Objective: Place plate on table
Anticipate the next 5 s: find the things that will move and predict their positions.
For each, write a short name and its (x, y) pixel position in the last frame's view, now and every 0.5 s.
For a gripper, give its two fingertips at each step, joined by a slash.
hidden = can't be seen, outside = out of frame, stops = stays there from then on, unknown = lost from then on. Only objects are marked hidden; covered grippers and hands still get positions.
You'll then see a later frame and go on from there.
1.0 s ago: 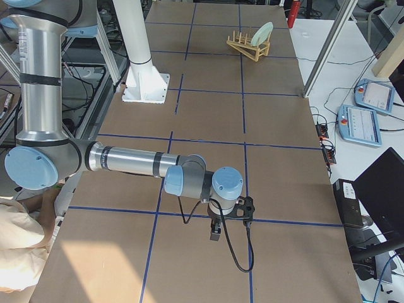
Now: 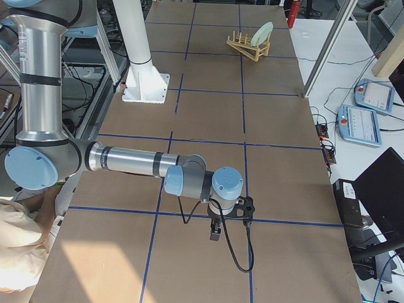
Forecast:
pale green plate: (262, 34) (262, 34) (262, 34) (262, 33) (264, 30) (265, 26) (263, 26) (253, 34) (239, 46) (222, 59) (217, 65)
right gripper: outside outside outside (264, 19)/(274, 15) (268, 17)/(274, 14) (271, 15)/(275, 13) (271, 17)/(273, 15) (262, 27)/(264, 25) (247, 44)/(248, 42) (227, 64)/(229, 63) (230, 58)/(231, 56)

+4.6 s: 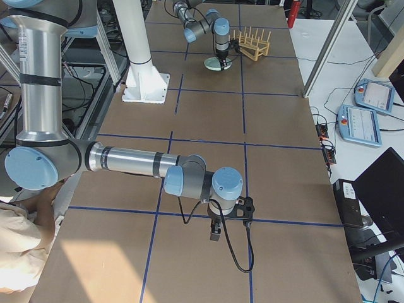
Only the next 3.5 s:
right gripper: (222, 70)/(224, 68) (232, 53)/(234, 52) (243, 37)/(244, 35) outside outside outside outside outside

